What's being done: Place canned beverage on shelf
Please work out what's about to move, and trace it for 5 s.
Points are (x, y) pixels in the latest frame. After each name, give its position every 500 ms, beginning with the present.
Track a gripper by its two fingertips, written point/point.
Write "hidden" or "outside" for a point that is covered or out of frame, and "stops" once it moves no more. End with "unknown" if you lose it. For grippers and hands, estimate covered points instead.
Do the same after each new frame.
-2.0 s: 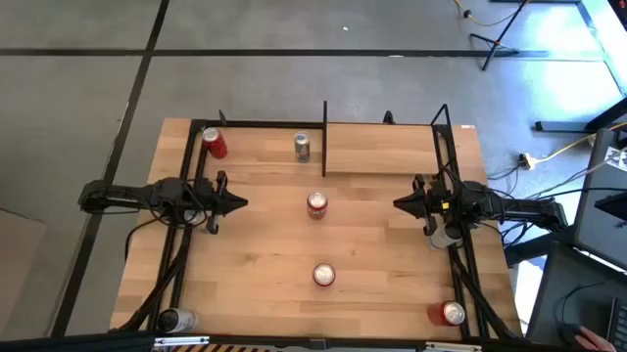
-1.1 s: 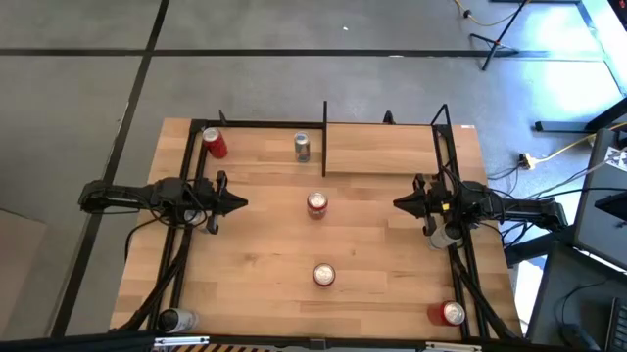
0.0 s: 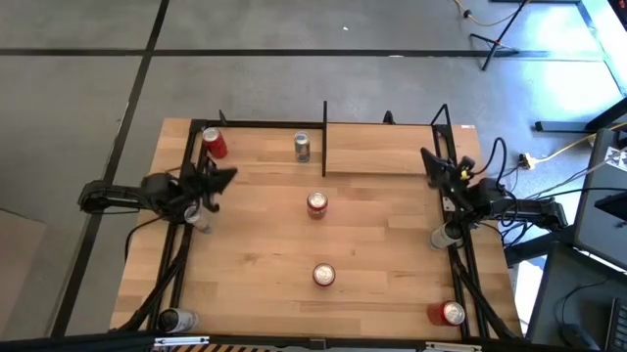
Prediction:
red soda can: (317, 205) (317, 205) (317, 205) (317, 205) (317, 205) (317, 205) (317, 205) (317, 205) (317, 203) (355, 175) (394, 147)
robot's left gripper: (236, 168)/(236, 169) (225, 153)/(225, 153) (253, 165)/(254, 166) (267, 173)/(267, 173) stops
robot's right gripper: (422, 149)/(422, 149) (417, 152)/(417, 152) (378, 160)/(378, 160) (336, 177)/(339, 171) (321, 191)/(330, 172) (307, 201)/(313, 181) (307, 209)/(314, 189) (310, 212)/(317, 193) (313, 206)/(318, 191) (354, 172)/(360, 157) (397, 134)/(405, 120)

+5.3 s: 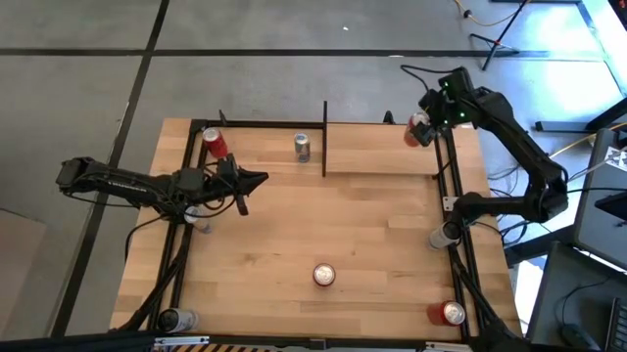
robot's left gripper: (268, 175)/(268, 175) (267, 173)/(268, 173) (267, 172)/(267, 173) (267, 171)/(267, 172) (267, 171)/(267, 172) (266, 168)/(267, 170) (269, 177)/(270, 184) (270, 182)/(271, 188) (270, 200)/(269, 208) (268, 211)/(266, 218) (267, 213)/(265, 220)
robot's right gripper: (412, 129)/(421, 119) (413, 138)/(422, 128) (412, 140)/(421, 130) (409, 144)/(421, 128) (410, 138)/(421, 122) (390, 180)/(392, 160) (378, 222)/(379, 202) (385, 262)/(393, 246) (352, 277)/(359, 250) (325, 288)/(326, 259) (321, 288)/(321, 260)

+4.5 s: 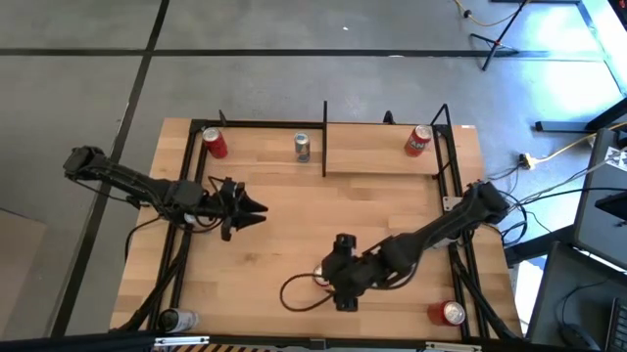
red soda can: (323, 275) hidden hidden hidden hidden hidden hidden (418, 158) stops
robot's left gripper: (268, 211)/(266, 218) (267, 213)/(265, 220) (267, 211)/(266, 219) (267, 211)/(266, 219) (267, 211)/(266, 218) (268, 209)/(266, 216) (268, 204)/(267, 211) (265, 185)/(266, 192) (264, 180)/(265, 186) stops
robot's right gripper: (325, 288)/(326, 259) (321, 288)/(321, 260) (322, 281)/(321, 265) (323, 288)/(322, 262) (320, 284)/(319, 265) (338, 253)/(339, 234) (378, 202)/(385, 187) (407, 168)/(417, 155) (412, 158)/(422, 147) (413, 160)/(423, 148) (413, 159)/(427, 143)

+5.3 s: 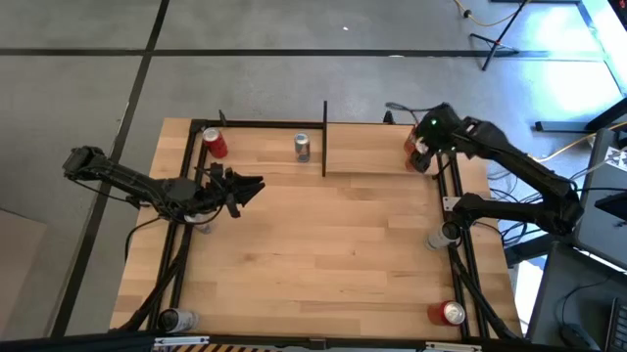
slim silver can: (302, 148) (302, 148) (302, 148) (302, 148) (302, 148) (307, 156) (317, 176) (328, 195) (330, 206) (327, 209) (326, 209)
robot's left gripper: (263, 178)/(264, 184) (266, 149)/(270, 156) (288, 135)/(297, 147) (300, 129)/(303, 142) (301, 133)/(303, 147) (304, 140)/(305, 151) (300, 143)/(300, 153) (325, 183)/(326, 194) (336, 206)/(336, 217) (332, 197)/(332, 214) (302, 195)/(305, 213)
robot's right gripper: (411, 152)/(425, 136) (381, 156)/(389, 139) (377, 153)/(386, 135) (371, 151)/(383, 137) (366, 154)/(378, 140) (365, 154)/(377, 140) (362, 156)/(372, 140) (359, 188)/(362, 168) (357, 218)/(358, 198) (352, 217)/(353, 196) (332, 215)/(334, 195)

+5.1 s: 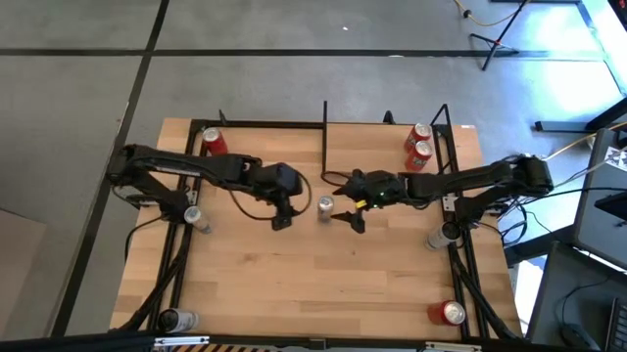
slim silver can: (325, 209) (328, 207) (345, 187) (364, 165) (387, 139) (393, 136) stops
robot's left gripper: (297, 195)/(299, 213) (269, 198)/(273, 213) (269, 187)/(270, 203) (272, 172)/(273, 189) (277, 168)/(280, 185) (282, 162)/(286, 178) (282, 162)/(286, 178) (282, 162)/(286, 178) (283, 162)/(287, 178) (274, 183)/(274, 199) (211, 197)/(213, 212)
robot's right gripper: (329, 215)/(331, 195) (318, 215)/(322, 195) (320, 199)/(323, 188) (359, 161)/(363, 150) (382, 136)/(386, 126) (386, 134)/(390, 124) (384, 137)/(387, 127) (383, 139)/(389, 124) (383, 125)/(389, 112) (352, 139)/(355, 123) (325, 166)/(329, 152)

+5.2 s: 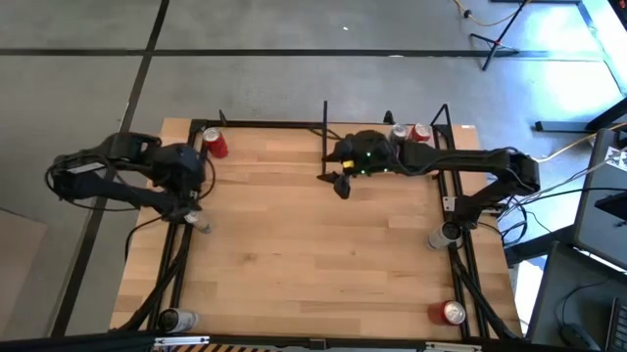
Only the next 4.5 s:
slim white and silver can: (198, 220) (198, 220) (198, 220) (199, 219) (203, 217) (226, 216) (270, 218) (319, 228) stops
robot's left gripper: (201, 193)/(202, 209) (198, 203)/(195, 219) (196, 205)/(193, 221) (194, 207)/(192, 223) (201, 206)/(200, 219) (215, 202)/(217, 213) (266, 209)/(269, 220) (309, 222)/(314, 233) (314, 223)/(320, 237) (310, 224)/(316, 241)
robot's right gripper: (317, 175)/(322, 160) (314, 173)/(321, 159) (314, 171)/(321, 158) (314, 170)/(321, 157) (314, 170)/(321, 157) (330, 189)/(335, 174) (367, 213)/(369, 196) (373, 225)/(373, 208) stops

